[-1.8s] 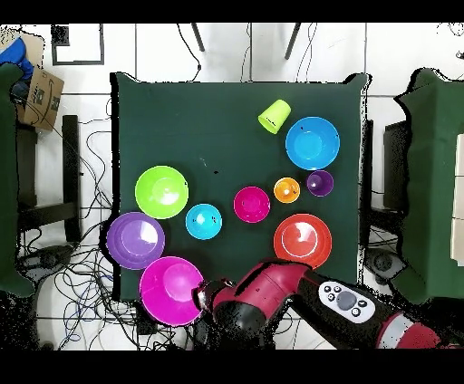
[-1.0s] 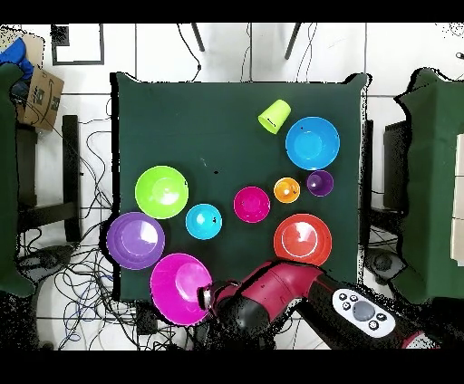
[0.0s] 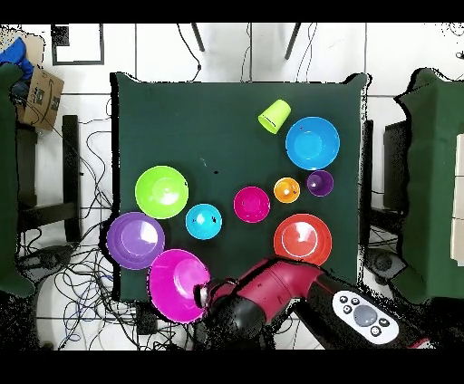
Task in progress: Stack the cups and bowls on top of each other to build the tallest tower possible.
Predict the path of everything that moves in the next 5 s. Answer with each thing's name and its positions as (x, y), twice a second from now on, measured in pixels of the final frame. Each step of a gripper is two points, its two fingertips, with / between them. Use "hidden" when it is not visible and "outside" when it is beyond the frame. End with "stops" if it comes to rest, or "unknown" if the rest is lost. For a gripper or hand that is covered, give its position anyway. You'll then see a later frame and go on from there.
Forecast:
large magenta bowl: (181, 286) (186, 283) (194, 288) (194, 283) (189, 278) (183, 261) (173, 245) (169, 231) (171, 213) (173, 199) (181, 193)
gripper: (209, 282)/(209, 282) (216, 282)/(216, 282) (224, 288)/(224, 288) (222, 285)/(222, 285) (220, 277)/(220, 277) (211, 255)/(211, 255) (201, 236)/(201, 236) (196, 218)/(196, 218) (199, 200)/(199, 200) (202, 187)/(202, 187) (208, 174)/(208, 174)

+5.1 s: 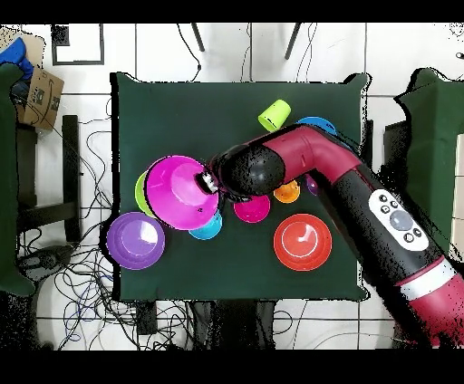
large magenta bowl: (183, 192) (199, 193) (204, 189) (203, 172) (204, 165) (207, 162) (209, 160) (209, 158) stops
gripper: (210, 173)/(210, 173) (225, 174)/(225, 174) (231, 169)/(231, 169) (231, 154)/(231, 154) (229, 144)/(229, 144) (231, 139)/(231, 139) (233, 136)/(233, 136) stops

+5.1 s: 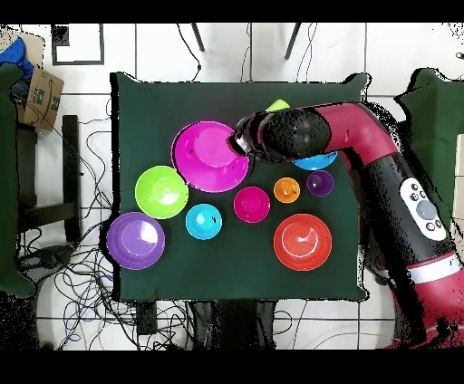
large magenta bowl: (212, 156) (223, 155) (225, 156) (235, 139) stops
gripper: (236, 132)/(236, 132) (247, 131)/(247, 131) (251, 132)/(251, 132) (242, 139)/(255, 127) (240, 138)/(252, 127) (242, 137)/(254, 126) (242, 146)/(254, 134) (247, 162)/(259, 150) (253, 172)/(265, 159) (253, 181)/(265, 169) (258, 186)/(270, 174)

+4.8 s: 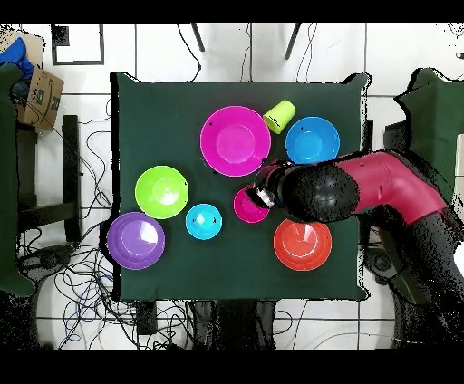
gripper: (254, 186)/(266, 174) (260, 185)/(273, 173) (263, 185)/(276, 173) (277, 201)/(290, 190) (307, 217)/(322, 207) (316, 225)/(332, 218) (303, 234)/(320, 230) (297, 241)/(313, 238) (292, 246)/(307, 244) (283, 246)/(297, 243) (274, 246)/(288, 244)

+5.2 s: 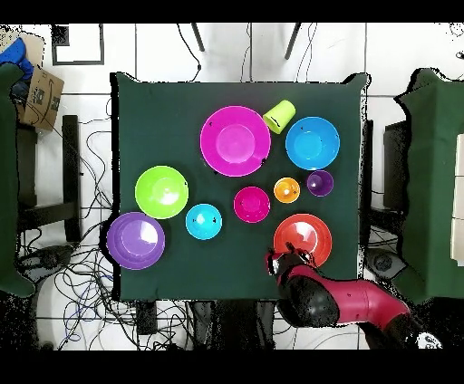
orange cup: (286, 190) (286, 190) (286, 190) (286, 190) (286, 190) (286, 190) (286, 190) (286, 190) (286, 190) (287, 195) (286, 201)
gripper: (271, 246)/(284, 244) (266, 244)/(279, 242) (262, 235)/(275, 232) (258, 228)/(270, 223) (258, 225)/(271, 220) (264, 221)/(277, 216) (277, 212)/(290, 206) (277, 200)/(290, 194) (272, 205)/(284, 199) (271, 211)/(283, 205) (270, 214)/(282, 209)

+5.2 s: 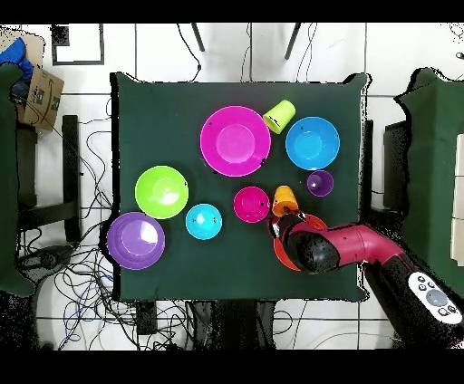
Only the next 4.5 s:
orange cup: (285, 202) (285, 197) (289, 195) (288, 190) (282, 187) (274, 189) (273, 196) (267, 197) (245, 199) (229, 205)
gripper: (270, 214)/(282, 209) (277, 210)/(277, 210) (281, 207)/(281, 207) (283, 201)/(283, 201) (273, 196)/(273, 196) (263, 198)/(263, 198) (261, 205)/(261, 205) (254, 205)/(254, 205) (232, 208)/(232, 208) (214, 215)/(214, 215)

